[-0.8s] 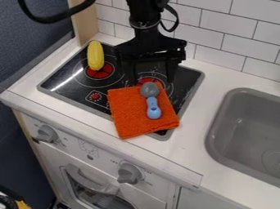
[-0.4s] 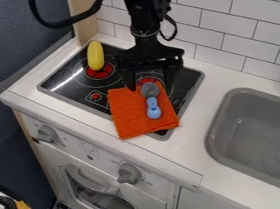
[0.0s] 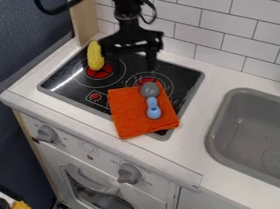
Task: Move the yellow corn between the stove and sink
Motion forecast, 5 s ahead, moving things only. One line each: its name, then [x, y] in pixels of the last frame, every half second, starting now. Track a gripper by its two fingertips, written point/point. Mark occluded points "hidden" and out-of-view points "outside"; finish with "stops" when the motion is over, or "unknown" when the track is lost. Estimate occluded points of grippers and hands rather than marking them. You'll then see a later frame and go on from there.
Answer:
yellow corn cob: [95, 55] [95, 55] [95, 54] [99, 54] [104, 54] [112, 51] [140, 41] [186, 66] [211, 86] [206, 96] [205, 100]
black robot gripper: [115, 73]/[151, 70] [98, 65]/[130, 60] [90, 62]/[120, 57] [90, 63]/[117, 59] [96, 66]/[119, 63] [103, 65]/[124, 64] [130, 54]/[152, 54] [172, 78]/[196, 82] [195, 98]/[220, 104] [190, 106]/[216, 114] [186, 110]/[216, 119]

